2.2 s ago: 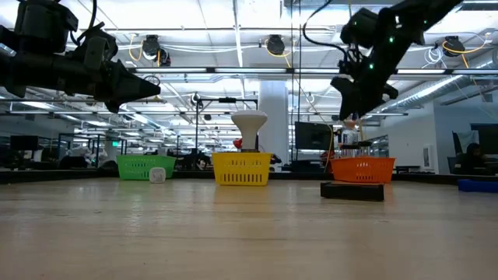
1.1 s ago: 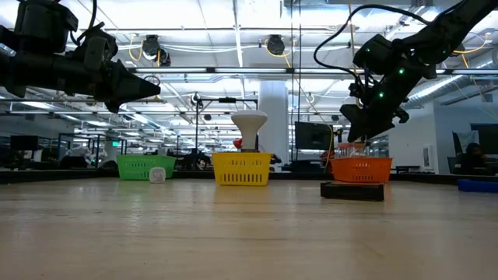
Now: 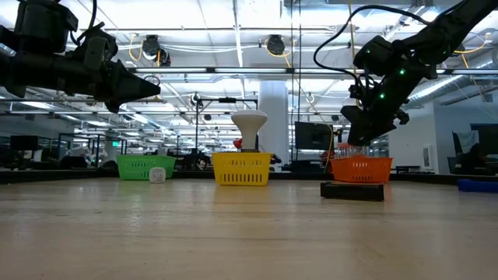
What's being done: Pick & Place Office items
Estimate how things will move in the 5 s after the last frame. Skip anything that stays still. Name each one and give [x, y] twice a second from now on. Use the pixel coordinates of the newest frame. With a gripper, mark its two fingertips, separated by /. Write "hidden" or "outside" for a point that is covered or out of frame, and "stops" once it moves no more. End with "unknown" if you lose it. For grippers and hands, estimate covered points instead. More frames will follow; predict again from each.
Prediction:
robot's right gripper: [347, 142]/[361, 141] [353, 127]/[365, 127] [371, 156]/[372, 156] [360, 150]/[361, 150] [357, 151]/[358, 151] [354, 150]/[356, 150] [360, 145]/[361, 145] [377, 146]/[378, 146] [382, 138]/[381, 142] [375, 168]/[369, 173] [370, 200]/[365, 193]

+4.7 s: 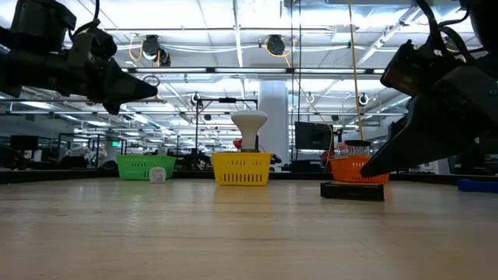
black rectangular box: [352, 191] [352, 191] [265, 154] [182, 172] [168, 182] [172, 186] [172, 186] [173, 185] [176, 182] [170, 171] [156, 156]
robot's left gripper: [158, 90]/[158, 89] [153, 85]/[153, 85] [154, 87]/[153, 87] [153, 89]/[153, 88] [152, 91]/[151, 91] [155, 103]/[155, 102] [178, 120]/[175, 117] [184, 160]/[172, 163] [180, 192]/[172, 195] [174, 161]/[173, 161] [142, 133]/[145, 134]
robot's right gripper: [370, 173]/[363, 176] [370, 200]/[367, 195] [291, 156]/[293, 156] [174, 176]/[180, 173] [178, 172]/[187, 168] [266, 107]/[266, 108] [316, 72]/[316, 73] [318, 68]/[318, 68] stops

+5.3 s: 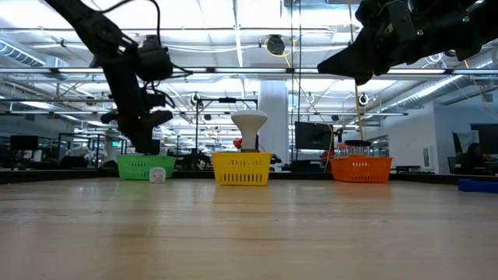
black rectangular box: [149, 147] [149, 152] [147, 161] hidden hidden hidden hidden hidden hidden hidden hidden
robot's left gripper: [148, 150]/[151, 151] [149, 156]/[153, 156] [152, 166]/[156, 166] [144, 167]/[151, 168] [150, 157]/[153, 158] [147, 156]/[153, 156] [173, 138]/[182, 137] [177, 159]/[179, 159] [177, 152]/[179, 152] [188, 134]/[189, 135] [171, 137]/[171, 138]

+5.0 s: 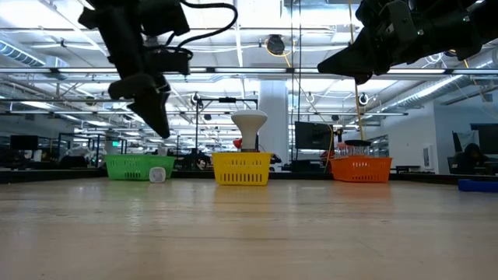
pink bottle with white top: [157, 175] [157, 175] [157, 175] [153, 175] [157, 177] [172, 179] [188, 181] [216, 170] [244, 150] [243, 131] [241, 118]
robot's left gripper: [171, 137]/[171, 138] [165, 144]/[157, 152] [162, 163]/[144, 178] [156, 174]/[144, 182] [154, 177]/[143, 186] [196, 173]/[190, 175] [192, 174]/[183, 178] [201, 186]/[193, 191] [238, 164]/[233, 165] [236, 150]/[226, 141] [237, 136]/[226, 125]
robot's right gripper: [317, 66]/[317, 66] [317, 66]/[317, 66] [317, 66]/[317, 66] [317, 66]/[317, 66] [317, 66]/[317, 66] [317, 66]/[317, 66] [318, 67]/[318, 67] [319, 70]/[319, 70] [327, 78]/[325, 79] [295, 118]/[285, 101] [247, 122]/[237, 101]

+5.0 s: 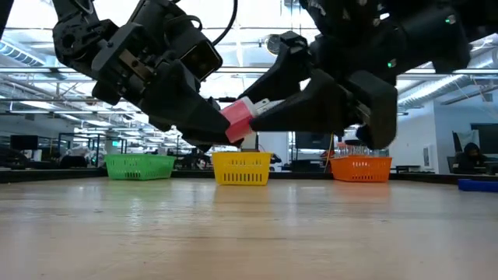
pink bottle with white top: [241, 118] [243, 113] [269, 140] [300, 170] [305, 176] [303, 177] [283, 152] [256, 130] hidden hidden hidden
robot's left gripper: [237, 137]/[225, 126] [241, 128]/[229, 115] [220, 104]/[210, 94] [187, 103]/[185, 100] [182, 112]/[182, 111] stops
robot's right gripper: [249, 123]/[239, 101] [242, 109]/[234, 97] [259, 127]/[256, 123] [292, 169]/[295, 168] [300, 175]/[303, 173] [301, 172]/[307, 170] [296, 167]/[299, 167] [250, 127]/[254, 129] [247, 155]/[251, 155] [252, 162]/[255, 162] [250, 163]/[254, 162]

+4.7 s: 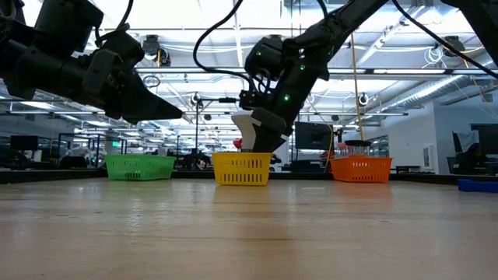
flat red case: hidden hidden hidden hidden hidden hidden hidden hidden hidden [303, 112] [235, 153]
robot's left gripper: [182, 112]/[182, 112] [182, 112]/[182, 112] [183, 111]/[182, 111] [197, 84]/[197, 82] [219, 94]/[218, 93] [222, 91]/[222, 90] [221, 100]/[220, 99] [220, 105]/[219, 104] [217, 111]/[217, 110] [177, 105]/[177, 105] [177, 107]/[177, 107]
robot's right gripper: [251, 163]/[254, 163] [249, 163]/[254, 161] [252, 144]/[258, 143] [295, 100]/[297, 101] [391, 111]/[391, 112] outside outside outside outside [369, 120]/[355, 127] [244, 169]/[248, 166]

